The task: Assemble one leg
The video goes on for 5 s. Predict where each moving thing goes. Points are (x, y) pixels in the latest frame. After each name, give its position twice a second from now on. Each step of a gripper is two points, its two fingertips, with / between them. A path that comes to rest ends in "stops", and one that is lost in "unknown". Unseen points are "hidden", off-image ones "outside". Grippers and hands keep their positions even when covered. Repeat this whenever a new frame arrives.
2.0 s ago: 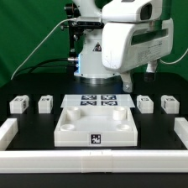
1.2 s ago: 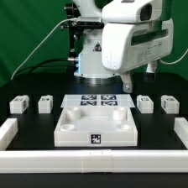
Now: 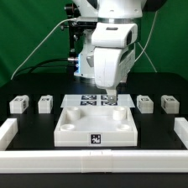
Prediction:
white square tabletop: (96, 126) (96, 126) (96, 126) (96, 126) (96, 126) (96, 126) (96, 126) (97, 127) (100, 129) (116, 131) (132, 133)
gripper: (113, 101)/(120, 91) (113, 102)/(120, 92) (111, 105)/(111, 94) (104, 109)/(102, 98) (103, 118)/(102, 105) (103, 120)/(101, 107) (102, 116)/(102, 111) (102, 114)/(102, 112) (103, 115)/(103, 113) (116, 118)/(115, 117) (135, 121)/(134, 119)

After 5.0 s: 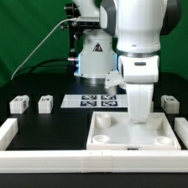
white square tabletop: (132, 133) (136, 134) (140, 135) (142, 136) stops
gripper: (135, 121)/(134, 119) (136, 122)/(135, 120) (141, 123)/(140, 121) (141, 124)/(140, 121) (142, 127)/(140, 114) (139, 110)/(144, 100) (144, 108)/(150, 99) (139, 105)/(163, 100) (153, 105)/(178, 101) (154, 104)/(179, 100) (156, 102)/(182, 100)

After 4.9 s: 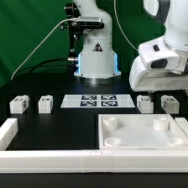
white table leg with tags: (170, 104) (170, 104) (170, 104) (170, 104) (170, 104) (170, 104) (170, 104) (170, 104) (170, 104) (170, 102) (170, 89)
gripper: (154, 100)/(180, 99) (158, 104)/(183, 102) (159, 105)/(185, 104) (165, 103)/outside (163, 104)/(186, 102) (162, 106)/(186, 104) (160, 106)/(183, 105) (159, 107)/(183, 106) (163, 107)/(178, 106) (165, 107)/(176, 106) (166, 93)/(177, 93)

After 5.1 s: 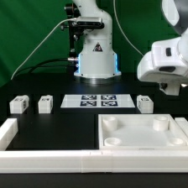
white table leg with tags: (170, 87) (172, 88) (165, 89) (162, 90) (160, 90) (158, 91) (162, 91) (161, 91) (162, 91) (165, 92) (169, 96)
gripper: (165, 87)/(176, 88) (166, 88)/(178, 89) (159, 88)/(171, 88) (157, 89)/(169, 88) (152, 87)/(164, 86) (153, 89)/(165, 88) (156, 87)/(169, 85) (155, 88)/(168, 86) (156, 86)/(171, 84) (154, 88)/(169, 86) (160, 91)/(176, 89)

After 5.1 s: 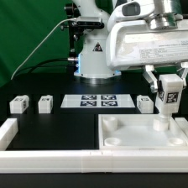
white table leg with tags: (169, 97) (171, 102) (178, 106) (178, 114) (179, 118) (179, 122) (181, 122) (182, 123) stops
gripper: (161, 92)/(177, 90) (162, 94)/(177, 93) (169, 100)/(185, 98) (169, 108)/(185, 106) (171, 111)/(186, 109) (171, 116)/(186, 114) (173, 116)/(186, 115) (163, 118)/outside (162, 112)/outside (163, 110)/outside (164, 107)/outside

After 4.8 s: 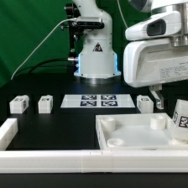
gripper: (166, 108)/outside (165, 110)/outside (163, 111)/outside (164, 110)/outside (162, 111)/outside (170, 111)/(185, 109) (171, 110)/outside (176, 109)/outside (181, 106)/outside (175, 107)/outside (173, 113)/outside

